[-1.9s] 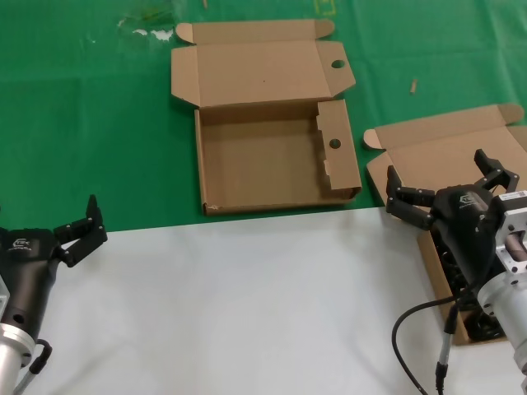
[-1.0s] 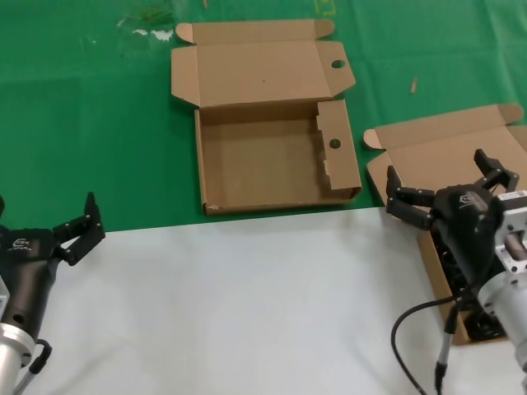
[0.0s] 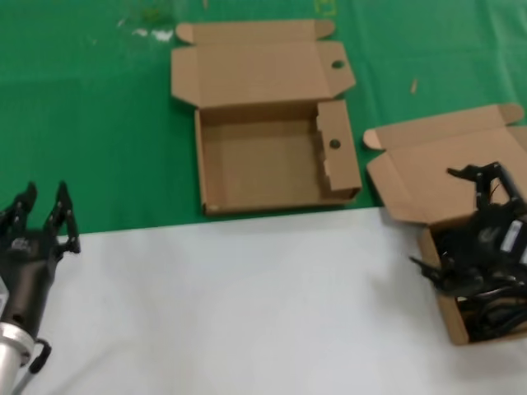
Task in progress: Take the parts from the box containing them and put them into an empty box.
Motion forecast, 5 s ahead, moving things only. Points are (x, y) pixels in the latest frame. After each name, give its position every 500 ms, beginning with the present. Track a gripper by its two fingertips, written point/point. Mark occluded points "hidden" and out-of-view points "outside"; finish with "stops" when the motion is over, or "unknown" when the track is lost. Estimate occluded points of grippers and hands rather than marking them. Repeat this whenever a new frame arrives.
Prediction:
bundled black power cable: (490, 250) (490, 250) (490, 250) (489, 249) (489, 248) (462, 223) (397, 164) (330, 120) (268, 136) (260, 155) (259, 156)
robot's left gripper: (30, 185)/(63, 185) (43, 184)/(51, 183) stops
robot's right gripper: (409, 257)/(448, 174) (503, 302)/(484, 214) (521, 302)/(491, 222) (508, 289)/(484, 228) (499, 276)/(486, 240) (496, 258)/(491, 244) (464, 183)/(461, 172) (324, 120)/(322, 108) (262, 142)/(259, 132) (252, 157)/(249, 143) (230, 110)/(231, 74)

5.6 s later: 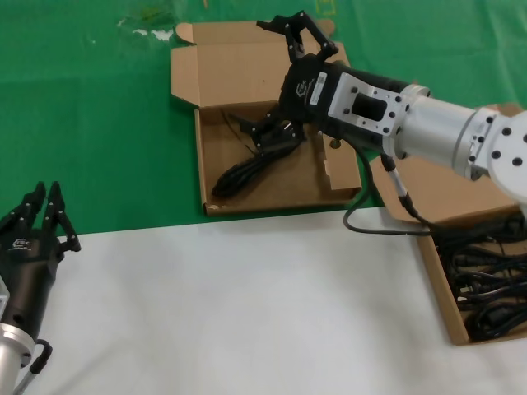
robot's left gripper: (41, 184)/(52, 183) (32, 185)/(61, 184) (12, 190)/(77, 189) outside/(87, 194) stops
robot's right gripper: (233, 112)/(258, 34) (245, 119)/(293, 38) (272, 124)/(340, 57) (315, 134)/(392, 89) (366, 157)/(449, 133) (390, 170)/(474, 155) stops

